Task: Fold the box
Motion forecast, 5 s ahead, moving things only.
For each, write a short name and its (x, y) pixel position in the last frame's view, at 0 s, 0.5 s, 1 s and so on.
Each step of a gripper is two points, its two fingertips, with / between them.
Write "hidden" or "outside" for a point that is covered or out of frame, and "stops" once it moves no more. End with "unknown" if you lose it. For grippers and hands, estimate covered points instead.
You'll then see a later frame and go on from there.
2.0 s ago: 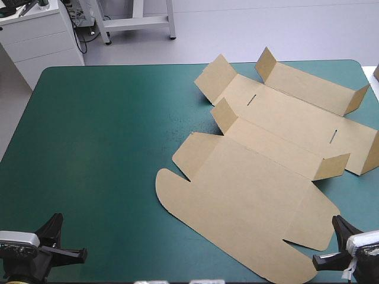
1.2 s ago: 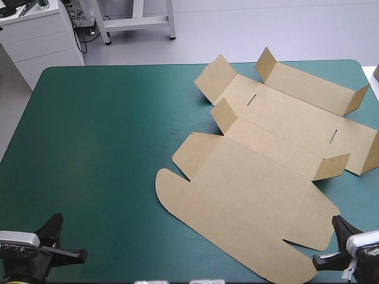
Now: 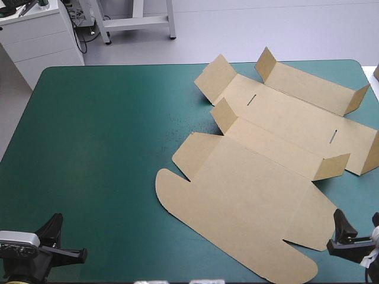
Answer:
brown cardboard box: (266, 160) (266, 160) (266, 160) (266, 160) (266, 160) (257, 162) (248, 164) (237, 167) (223, 172) (208, 176) (204, 177)
right gripper: (338, 210)/(377, 214) (342, 181)/(378, 180) (330, 159)/(362, 161) (328, 158)/(353, 163) (329, 161)/(346, 171) (313, 149)/(325, 155) (296, 136)/(303, 139) (275, 127)/(278, 127) (243, 124)/(245, 123) (211, 122)/(212, 118) (204, 119)/(209, 110)

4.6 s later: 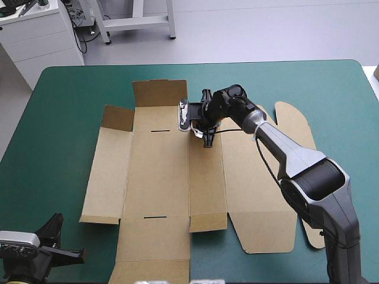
left gripper: (57, 214)/(61, 214) (57, 214)/(61, 214) (50, 214)/(67, 214) (36, 210)/(71, 210) (26, 193)/(70, 192) (34, 170)/(72, 167) (54, 169)/(75, 163) (73, 175)/(85, 168) (91, 180)/(98, 173) (106, 183)/(118, 179) (111, 195)/(117, 193)
right gripper: (202, 121)/(202, 117) (205, 119)/(212, 107) (226, 113)/(243, 100) (256, 115)/(284, 107) (283, 146)/(317, 141) (308, 189)/(342, 182) (325, 196)/(357, 191) (327, 198)/(359, 192) (329, 199)/(362, 194) (331, 202)/(364, 197) (331, 203)/(364, 198)

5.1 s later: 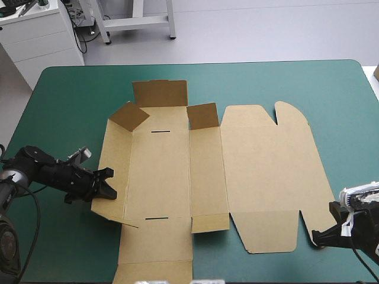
brown cardboard box: (208, 177) (202, 171) (195, 164) (200, 175) (214, 183) (216, 186) (212, 188) (208, 191) (210, 195) (213, 197) (213, 198)
left gripper: (111, 197)/(117, 195) (108, 175)/(113, 175) (105, 153)/(109, 154) (120, 134)/(122, 136) (142, 129)/(144, 132) (152, 127)/(154, 129) (154, 125)/(156, 128) (156, 123)/(158, 126) (165, 130)/(166, 133) (171, 138)/(172, 141) (170, 138)/(171, 141)
right gripper: (331, 203)/(364, 198) (332, 205)/(364, 199) (332, 207)/(365, 201) (332, 207)/(365, 201) (332, 207)/(365, 201) (332, 207)/(364, 201) (330, 208)/(363, 202) (329, 208)/(362, 203) (328, 208)/(361, 202) (329, 204)/(358, 198) (324, 172)/(349, 169)

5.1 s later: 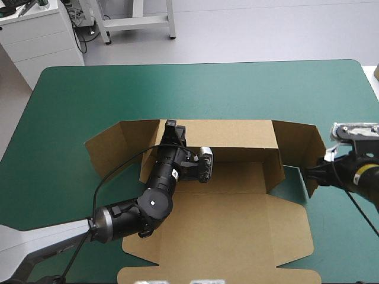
left gripper: (170, 138)/(171, 141) (169, 138)/(170, 141) (168, 138)/(169, 141) (168, 138)/(169, 141) (169, 138)/(169, 141) (169, 138)/(169, 141) (169, 138)/(169, 141) (169, 138)/(169, 141) (168, 138)/(169, 141) (168, 137)/(169, 140) (175, 129)/(175, 146)
right gripper: (322, 162)/(346, 160) (312, 139)/(333, 137) (303, 117)/(319, 115) (298, 117)/(312, 117) (293, 134)/(306, 136) (282, 152)/(298, 154) (272, 169)/(289, 172) (262, 173)/(280, 178) (253, 165)/(271, 168) (254, 156)/(267, 157) (261, 146)/(268, 146)

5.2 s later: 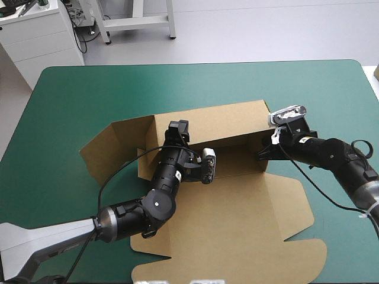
brown cardboard box: (208, 192) (208, 187) (208, 185) (208, 186) (207, 185) (209, 185) (212, 185) (211, 188) (204, 192) (206, 194) (209, 194)
left gripper: (181, 123)/(181, 151) (190, 140)/(190, 157) (196, 153)/(196, 159) (174, 130)/(175, 133) (116, 94)/(119, 97) (60, 99)/(63, 103) (57, 125)/(60, 128) stops
right gripper: (262, 142)/(268, 141) (260, 135)/(266, 135) (258, 130)/(264, 129) (258, 131)/(264, 131) (259, 130)/(265, 129) (260, 129)/(266, 129) (265, 128)/(271, 127) (270, 132)/(276, 132) (266, 144)/(273, 144) (264, 144)/(274, 144) (257, 134)/(274, 134)

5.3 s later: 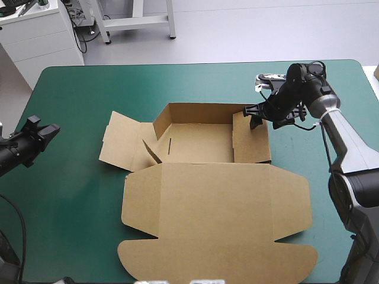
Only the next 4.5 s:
brown cardboard box: (211, 194) (211, 194) (211, 194) (211, 194) (210, 194) (209, 189) (208, 168) (193, 162) (182, 161) (179, 157)
left gripper: (57, 125)/(60, 128) (57, 125)/(60, 128) (57, 124)/(60, 128) (58, 126)/(61, 129) (58, 127)/(61, 131) (59, 127)/(62, 130) (60, 127)/(63, 130) (68, 131)/(71, 134) (76, 140)/(79, 143) (82, 141)/(84, 145)
right gripper: (252, 128)/(274, 128) (258, 135)/(287, 137) (255, 142)/(282, 144) (256, 145)/(277, 146) (257, 148)/(272, 147) (259, 142)/(267, 141) (275, 123)/(282, 122) (271, 116)/(278, 115) (260, 116)/(267, 115) (257, 114)/(263, 113)

